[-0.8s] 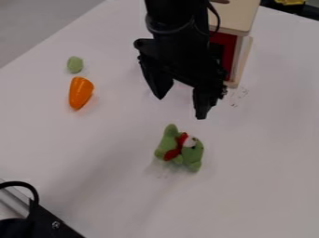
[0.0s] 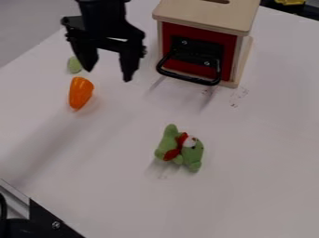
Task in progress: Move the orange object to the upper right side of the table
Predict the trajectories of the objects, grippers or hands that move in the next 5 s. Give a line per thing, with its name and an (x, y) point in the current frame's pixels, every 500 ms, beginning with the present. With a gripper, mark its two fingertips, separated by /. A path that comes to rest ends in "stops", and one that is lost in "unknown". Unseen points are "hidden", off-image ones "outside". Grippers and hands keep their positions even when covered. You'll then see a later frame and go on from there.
orange toy carrot piece: (80, 92) (80, 92) (80, 92) (75, 92) (69, 92) (65, 89) (83, 77) (161, 103) (220, 127) (245, 142) (249, 139)
black robot gripper: (88, 71)/(127, 81) (70, 82)/(107, 90) (65, 94)/(100, 99) (60, 96)/(90, 101) (54, 99)/(80, 103) (50, 97)/(76, 101) (67, 84)/(95, 89) (144, 108)/(173, 117) (202, 130)/(231, 142) (227, 145)/(255, 159) (227, 146)/(261, 161)

